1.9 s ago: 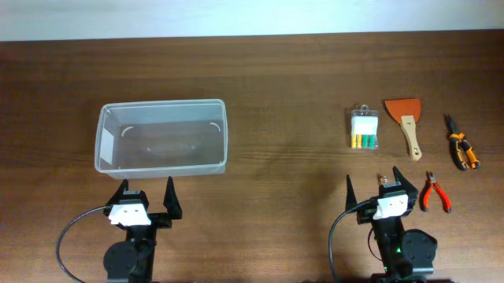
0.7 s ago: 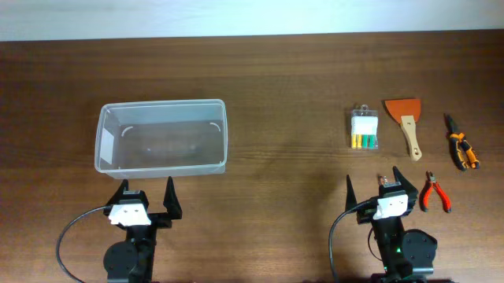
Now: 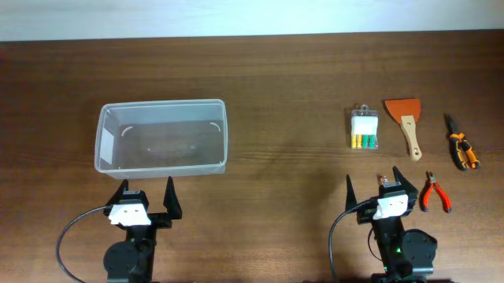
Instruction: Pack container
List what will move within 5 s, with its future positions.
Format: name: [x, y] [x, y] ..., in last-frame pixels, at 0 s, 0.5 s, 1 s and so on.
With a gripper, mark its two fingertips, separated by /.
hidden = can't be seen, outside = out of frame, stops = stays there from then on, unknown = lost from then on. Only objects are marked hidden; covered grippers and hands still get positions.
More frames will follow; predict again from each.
robot's left gripper: [125, 181]/[167, 178] [125, 181]/[167, 178] [125, 181]/[167, 178] [128, 180]/[169, 178] [131, 179]/[172, 179] [120, 172]/[165, 172] [88, 100]/[146, 108] [24, 96]/[83, 88] [46, 103]/[97, 95] [55, 113]/[105, 105] [57, 117]/[106, 109]
robot's right gripper: [349, 177]/[391, 168] [349, 177]/[391, 168] [349, 177]/[391, 168] [349, 177]/[391, 168] [350, 174]/[383, 172] [353, 154]/[386, 146] [312, 77]/[345, 67] [242, 123]/[284, 108] [227, 107]/[267, 95] [221, 126]/[257, 116] [217, 131]/[255, 125]

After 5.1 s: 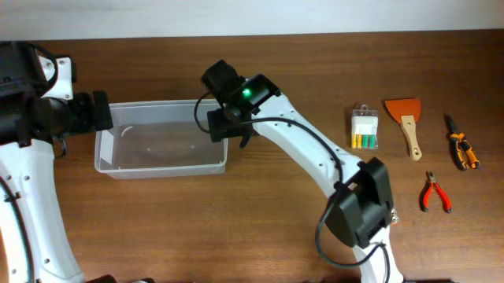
clear plastic container: [161, 138] [161, 138] [161, 138] [168, 138] [179, 137] [194, 131] [234, 130] [257, 135] [256, 131] stops
robot's right gripper: [219, 134]/[256, 128] [220, 138]/[256, 132] [222, 143]/[257, 136] [226, 139]/[261, 134] [242, 135]/[247, 134] [256, 132]/[256, 132] [300, 136]/[300, 136] [320, 138]/[321, 138] [317, 138]/[317, 138] stops

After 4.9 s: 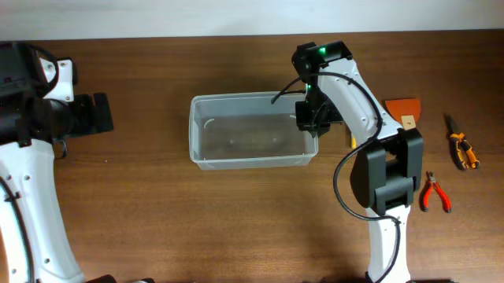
robot's right gripper: [314, 137]/[315, 137] [313, 137]/[314, 137] [311, 138]/[317, 138] [312, 134]/[319, 134] [345, 80]/[386, 83] [376, 82]/[418, 87] [360, 115]/[396, 119] [341, 132]/[375, 135] [341, 128]/[374, 130] [343, 129]/[377, 129] [346, 131]/[380, 129]

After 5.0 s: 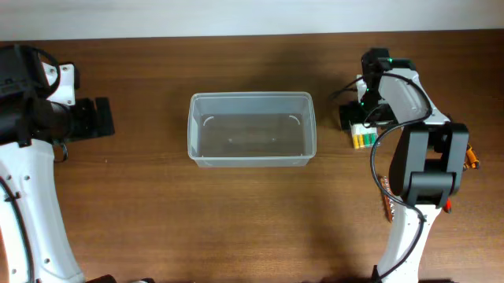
clear pack of yellow and green tools: [363, 128] [363, 128] [363, 128] [363, 128] [363, 128] [364, 128] [366, 128] [369, 102] [299, 96] [238, 123] [241, 131]
robot's right gripper: [346, 131]/[380, 129] [346, 131]/[379, 129] [345, 131]/[378, 129] [349, 131]/[382, 129] [348, 131]/[381, 130] [347, 132]/[380, 131] [354, 133]/[373, 132] [357, 104]/[377, 104] [296, 89]/[316, 79] [222, 131]/[234, 111] [231, 140]/[243, 121]

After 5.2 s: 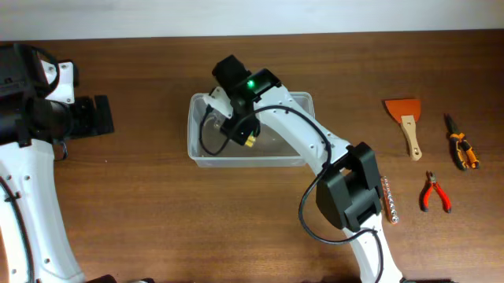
robot's right gripper: [232, 138]/[244, 119] [242, 146]/[259, 122] [250, 102]/[278, 75] [377, 55]/[423, 46] [417, 112]/[456, 113] [401, 128]/[436, 127] [396, 136]/[428, 132] [392, 141]/[423, 136] [393, 143]/[421, 139] [401, 143]/[413, 142] [405, 143]/[409, 143]

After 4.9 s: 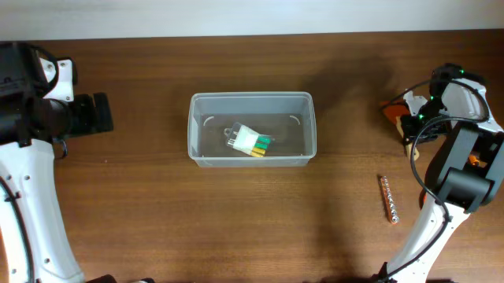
orange scraper with wooden handle: [403, 125] [401, 114] [368, 71] [268, 79] [251, 103] [262, 120] [268, 130] stops
robot's right gripper: [404, 143]/[410, 143] [409, 136]/[413, 136] [371, 79]/[376, 77] [282, 97]/[285, 93] [270, 129]/[272, 124] [271, 142]/[274, 135] [265, 128]/[281, 100] [362, 65]/[405, 44] [444, 115]/[484, 115] [436, 139]/[472, 138] [436, 149]/[471, 150]

